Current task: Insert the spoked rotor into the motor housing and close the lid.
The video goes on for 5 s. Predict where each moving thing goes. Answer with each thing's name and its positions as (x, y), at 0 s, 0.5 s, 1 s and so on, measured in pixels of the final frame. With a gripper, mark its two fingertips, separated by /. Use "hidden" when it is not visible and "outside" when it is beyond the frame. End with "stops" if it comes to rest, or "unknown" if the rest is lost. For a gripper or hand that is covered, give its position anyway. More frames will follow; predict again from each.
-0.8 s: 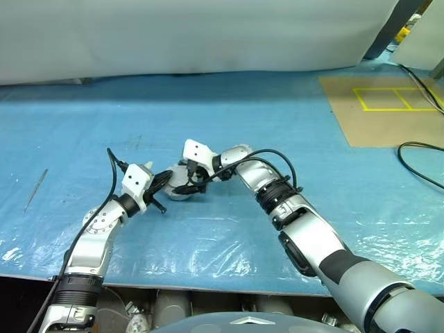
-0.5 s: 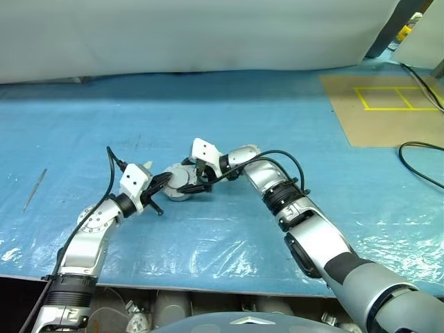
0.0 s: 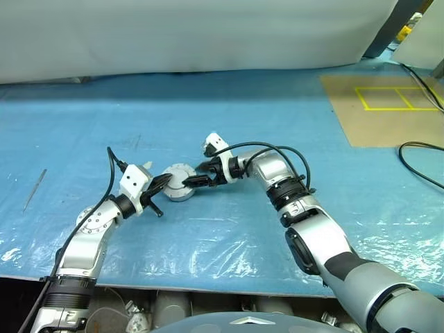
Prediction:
round gray motor housing: (180, 182) (176, 184) (169, 185) (172, 163) (167, 143) (160, 132) (154, 134) stops
left gripper: (172, 174)/(168, 180) (173, 173)/(168, 180) (170, 170)/(166, 177) (129, 146)/(129, 154) (148, 142)/(148, 150) (160, 135)/(161, 145) (164, 126)/(164, 140) (166, 123)/(166, 138) (166, 123)/(166, 137) (156, 119)/(158, 135) (152, 120)/(154, 134)
right gripper: (182, 182)/(195, 169) (175, 180)/(182, 185) (178, 178)/(182, 184) (181, 157)/(185, 165) (178, 140)/(181, 148) (173, 129)/(177, 139) (168, 131)/(173, 141) stops

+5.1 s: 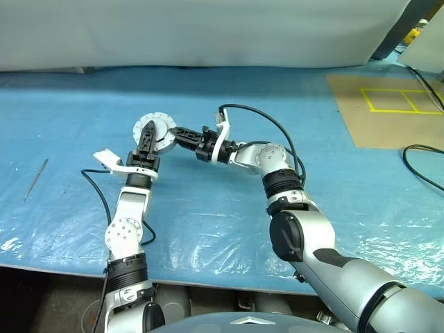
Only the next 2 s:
round gray motor housing: (155, 133) (143, 128) (99, 160) stops
left gripper: (152, 121)/(154, 134) (132, 117)/(135, 130) (85, 149)/(92, 162) (67, 153)/(78, 151) (44, 157)/(61, 138)
right gripper: (169, 130)/(173, 140) (170, 123)/(180, 135) (169, 129)/(178, 137) (169, 140)/(181, 142) (169, 153)/(185, 148)

